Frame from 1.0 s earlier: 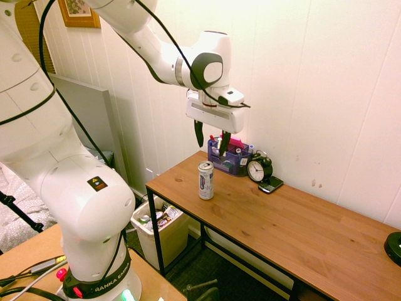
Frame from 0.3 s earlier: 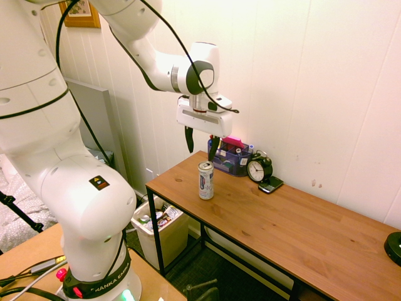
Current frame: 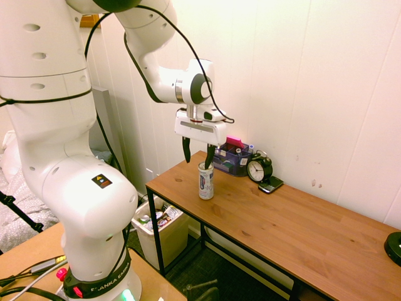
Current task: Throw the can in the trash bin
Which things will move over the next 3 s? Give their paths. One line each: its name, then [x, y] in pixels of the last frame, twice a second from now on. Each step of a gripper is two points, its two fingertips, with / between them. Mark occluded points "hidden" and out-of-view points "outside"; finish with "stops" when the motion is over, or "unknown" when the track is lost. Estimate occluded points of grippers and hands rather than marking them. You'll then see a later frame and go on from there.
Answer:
white drink can: [206, 181] [206, 181] [206, 180] [207, 179] [187, 136] [138, 114] [138, 113]
robot gripper: [188, 162]/[206, 169] [195, 168]/[213, 175] [199, 170]/[215, 178] [199, 169]/[212, 177] [180, 127]/[192, 133] [130, 106]/[141, 110] [130, 100]/[141, 103]

